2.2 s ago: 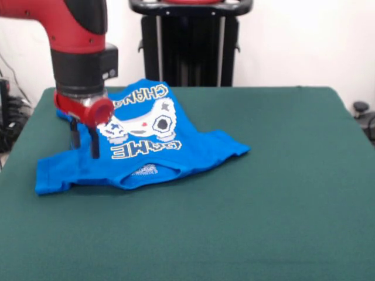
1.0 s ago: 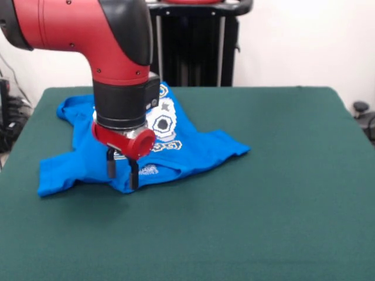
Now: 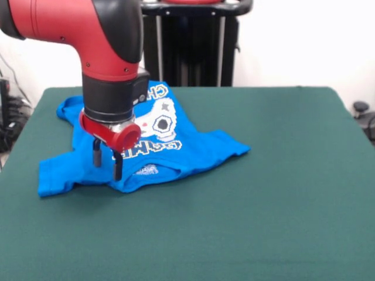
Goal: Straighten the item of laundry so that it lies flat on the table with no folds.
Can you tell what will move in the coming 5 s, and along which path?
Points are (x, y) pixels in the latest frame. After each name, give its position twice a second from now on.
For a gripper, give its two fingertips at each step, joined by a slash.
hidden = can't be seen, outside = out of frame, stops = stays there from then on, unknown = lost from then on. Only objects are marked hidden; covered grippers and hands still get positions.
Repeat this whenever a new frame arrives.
gripper: (114, 180)/(100, 169) (104, 175)/(91, 164) (98, 170)/(84, 159) (119, 172)/(104, 161) (144, 172)/(128, 161) (140, 175)/(125, 164) (135, 180)/(120, 168) (149, 184)/(135, 172) (148, 184)/(135, 172) (147, 185)/(134, 173) (164, 192)/(150, 180)

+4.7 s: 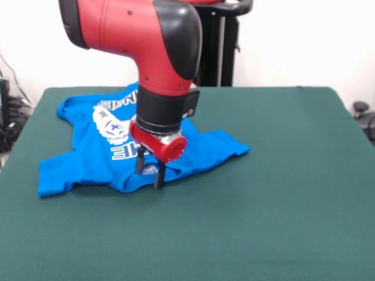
gripper: (153, 188)/(140, 176) (165, 193)/(151, 181) (163, 193)/(150, 181) (163, 194)/(150, 182) (157, 194)/(149, 186) (152, 191)/(152, 191) stops

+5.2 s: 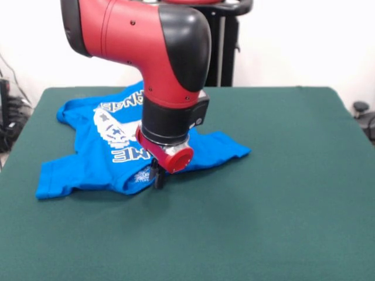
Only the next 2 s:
gripper: (153, 187)/(153, 187) (153, 179)/(153, 179) (153, 179)/(153, 179) (156, 183)/(156, 183) (156, 189)/(156, 189)

